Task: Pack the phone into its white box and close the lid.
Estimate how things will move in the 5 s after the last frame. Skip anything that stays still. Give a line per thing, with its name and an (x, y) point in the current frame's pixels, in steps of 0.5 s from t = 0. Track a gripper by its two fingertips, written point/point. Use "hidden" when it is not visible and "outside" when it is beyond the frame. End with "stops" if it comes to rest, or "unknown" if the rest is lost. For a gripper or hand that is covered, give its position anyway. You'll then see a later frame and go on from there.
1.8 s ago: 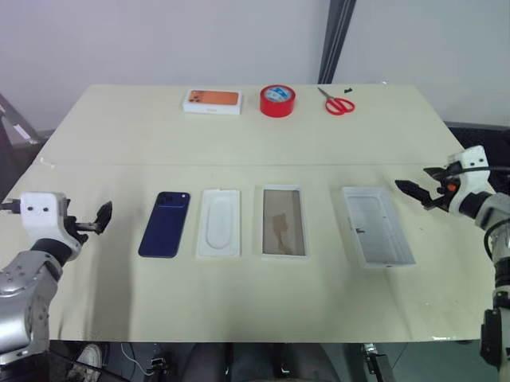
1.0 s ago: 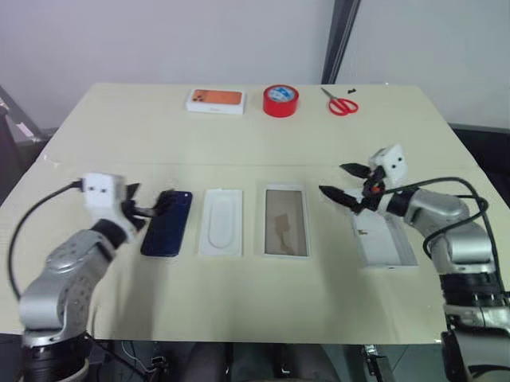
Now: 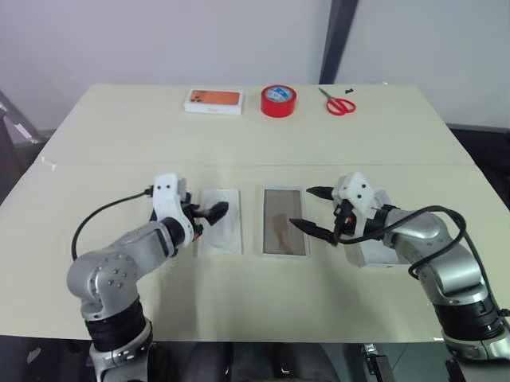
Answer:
white insert tray: (221, 222) (223, 222) (227, 211) (224, 196) (215, 194) (220, 194) (233, 201) (248, 211) (250, 215) stops
white box base with brown interior: (284, 221) (284, 221) (284, 221) (284, 221) (277, 220) (262, 217) (253, 216) stops
left gripper: (228, 203)/(214, 216) (222, 212)/(215, 220) (217, 208)/(215, 214) (210, 194)/(208, 200) (200, 191)/(198, 197) (205, 191)/(202, 196) (219, 197)/(217, 203) (234, 205)/(233, 210) (233, 194)/(230, 198) (203, 205)/(187, 200) (193, 238)/(171, 219)
right gripper: (289, 220)/(306, 189) (287, 222)/(303, 191) (286, 231)/(299, 198) (286, 248)/(294, 226) (276, 255)/(280, 251) (260, 254)/(262, 241) (262, 254)/(265, 228) (279, 248)/(282, 222) (274, 223)/(277, 210) (259, 203)/(260, 199) (248, 202)/(250, 198)

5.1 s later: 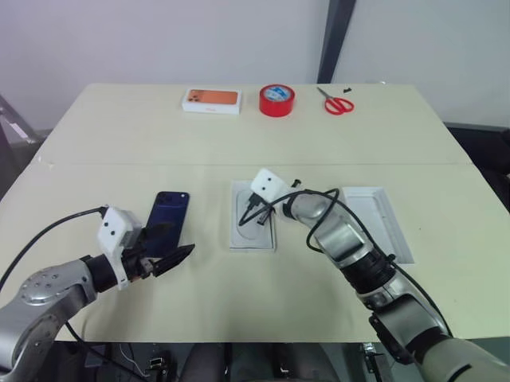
white insert tray: (251, 215) (251, 214) (251, 213) (251, 213) (252, 213) (253, 213) (253, 213) (253, 213) (253, 217) (253, 231) (253, 232)
white box base with brown interior: (253, 216) (252, 215) (251, 214) (251, 214) (252, 214) (253, 213) (253, 213) (253, 213) (253, 218) (253, 232) (253, 234)
left gripper: (195, 245)/(175, 224) (200, 247)/(179, 225) (204, 246)/(183, 224) (204, 248)/(183, 226) (203, 249)/(183, 227) (203, 251)/(182, 228) (191, 246)/(171, 226) (190, 251)/(171, 229) (193, 260)/(175, 235) (189, 256)/(170, 233) (169, 232)/(151, 220)
right gripper: (248, 202)/(249, 198) (245, 201)/(246, 197) (245, 215)/(247, 211) (247, 218)/(249, 214) (249, 221)/(251, 217) (254, 228)/(256, 224) (252, 240)/(255, 225) (251, 250)/(254, 235) (253, 257)/(255, 249) (256, 263)/(257, 255) (237, 237)/(239, 217)

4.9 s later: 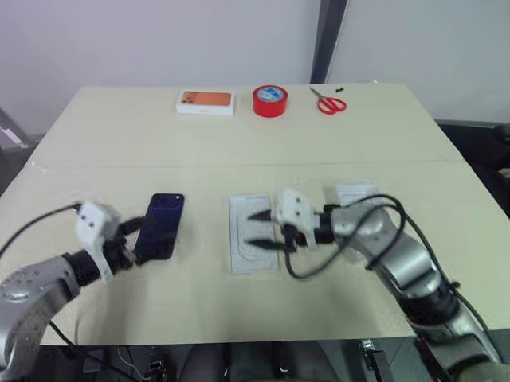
dark blue phone: (159, 226) (159, 226) (170, 226) (179, 226) (189, 226) (196, 227) (199, 227) (222, 228) (256, 230) (262, 232) (262, 232)
left gripper: (174, 236)/(153, 220) (148, 215)/(142, 220) (177, 224)/(155, 232) (186, 225)/(168, 233) (195, 225)/(181, 235) (202, 228)/(190, 236) (197, 227)/(191, 233) (219, 225)/(215, 231) (260, 221)/(254, 227) (257, 215)/(248, 226) (228, 222)/(224, 225)
right gripper: (245, 241)/(247, 218) (204, 218)/(206, 213) (202, 234)/(202, 229) (204, 236)/(205, 231) (207, 238)/(207, 233) (209, 237)/(210, 232) (213, 226)/(214, 221) (229, 212)/(231, 208) (254, 197)/(256, 193) (264, 192)/(266, 188) (280, 208)/(282, 204)

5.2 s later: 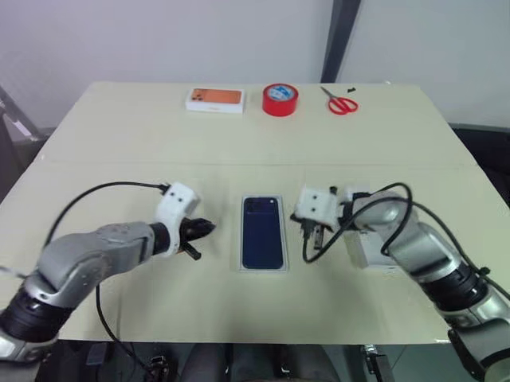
dark blue phone: (262, 232) (281, 232) (310, 233) (316, 236) (319, 236) (312, 235) (315, 235) (315, 235) (315, 235) (318, 236) hidden
white insert tray: (263, 232) (282, 232) (311, 234) (317, 237) (320, 237) (313, 236) (316, 236) (316, 236) (316, 236) (319, 236) hidden
white box base with brown interior: (263, 233) (282, 233) (311, 234) (317, 237) (320, 238) (313, 237) (316, 237) stops
white box lid with blue phone picture: (380, 227) (387, 230) (393, 234) (387, 231) (387, 231) (346, 189) (263, 204) (287, 231) (296, 235) (297, 235) (309, 234)
left gripper: (215, 226)/(213, 224) (257, 237)/(255, 234) (282, 233)/(279, 230) (275, 227)/(272, 224) (268, 244)/(266, 237) (241, 214)/(239, 211) (231, 196)/(228, 192) (278, 228)/(276, 224) (284, 206)/(281, 202) (263, 240)/(261, 237) (281, 236)/(279, 232)
right gripper: (290, 218)/(292, 214) (305, 241)/(306, 236) (337, 239)/(342, 230) (354, 233)/(368, 215) (348, 235)/(354, 233) (328, 192)/(331, 195) (259, 194)/(262, 198) (292, 182)/(297, 188) (335, 202)/(337, 199) (328, 223)/(330, 220) (331, 228)/(332, 224)

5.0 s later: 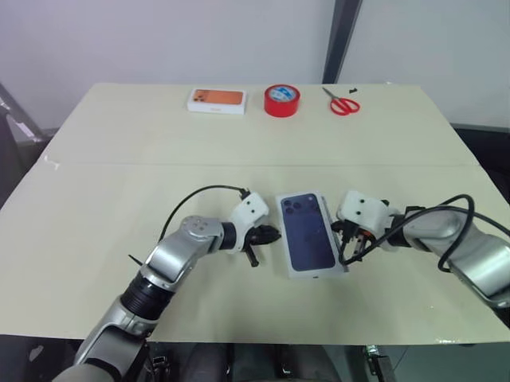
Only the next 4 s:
white box lid with blue phone picture: (309, 234) (315, 234) (318, 233) (320, 234) (323, 234) (324, 236) (324, 236) (325, 237) (319, 236)
left gripper: (281, 236)/(279, 232) (288, 236)/(285, 232) (291, 235)/(289, 232) (293, 235)/(291, 232) (295, 234)/(292, 231) (296, 234)/(294, 231) (297, 213)/(294, 209) (299, 205)/(296, 201) (251, 175)/(249, 172)
right gripper: (331, 228)/(332, 224) (336, 227)/(338, 224) (340, 227)/(341, 224) (343, 228)/(344, 224) (344, 228)/(346, 225) (348, 234)/(351, 231) (349, 237)/(351, 233) (342, 244)/(345, 241) (359, 185)/(362, 182)

